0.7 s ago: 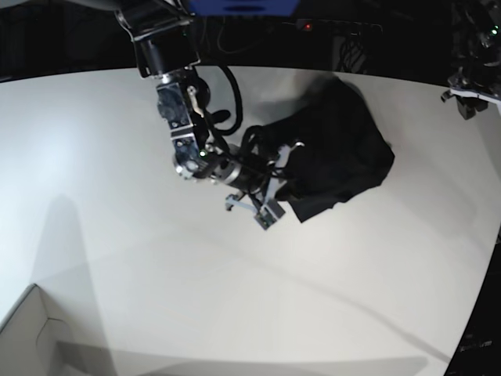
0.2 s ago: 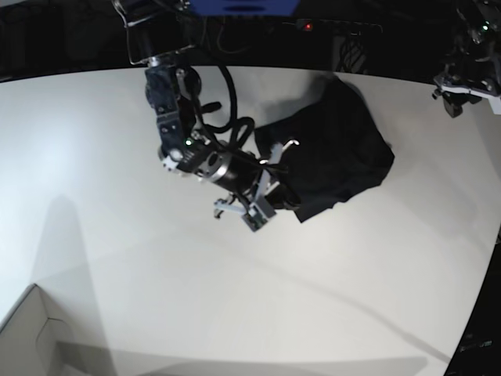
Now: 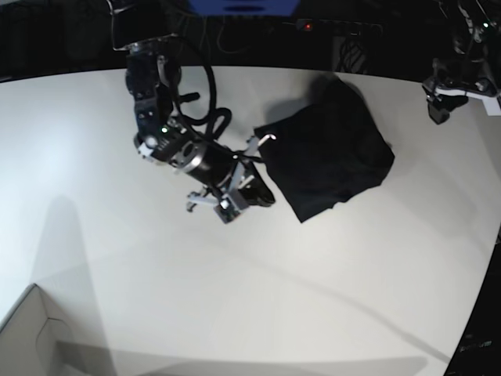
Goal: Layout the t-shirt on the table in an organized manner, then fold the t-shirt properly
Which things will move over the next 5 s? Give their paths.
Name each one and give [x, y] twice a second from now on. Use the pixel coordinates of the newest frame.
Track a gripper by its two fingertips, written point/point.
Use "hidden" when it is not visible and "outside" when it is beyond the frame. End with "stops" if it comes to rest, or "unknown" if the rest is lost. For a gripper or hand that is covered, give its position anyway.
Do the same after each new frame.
black t-shirt: [326, 149] [326, 149] [326, 149] [323, 150] [316, 154] [303, 161] [268, 159] [233, 157] [227, 157] [222, 157] [229, 154]
robot's left gripper: [454, 107]/[436, 120] [414, 120]/[390, 138] [385, 132]/[361, 145] [362, 138]/[341, 150] [351, 143]/[341, 149] [328, 155]/[323, 156] [320, 178]/[314, 175] [255, 189]/[252, 182] [223, 175]/[225, 167] [219, 182]/[222, 175] [216, 212]/[230, 172]
robot's right gripper: [268, 203]/[267, 204] [221, 188]/[219, 188] [218, 175]/[217, 176] [211, 168]/[210, 169] [196, 180]/[195, 180] [166, 174]/[165, 174] [118, 170]/[117, 171] [85, 165]/[84, 165] [69, 154]/[68, 154] stops

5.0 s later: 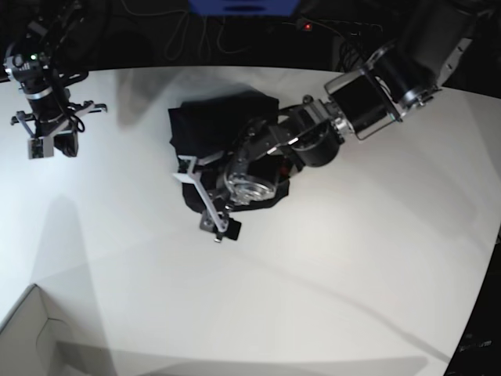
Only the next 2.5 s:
robot's left gripper: [216, 212]/[230, 172] [224, 249]/[227, 204] [363, 249]/[337, 228] [460, 127]/[450, 125] [408, 38]/[408, 38] [371, 19]/[371, 19]
robot's right gripper: [70, 153]/[69, 153] [70, 152]/[69, 152] [71, 144]/[69, 144] [35, 113]/[34, 113] [36, 73]/[35, 72] [92, 0]/outside

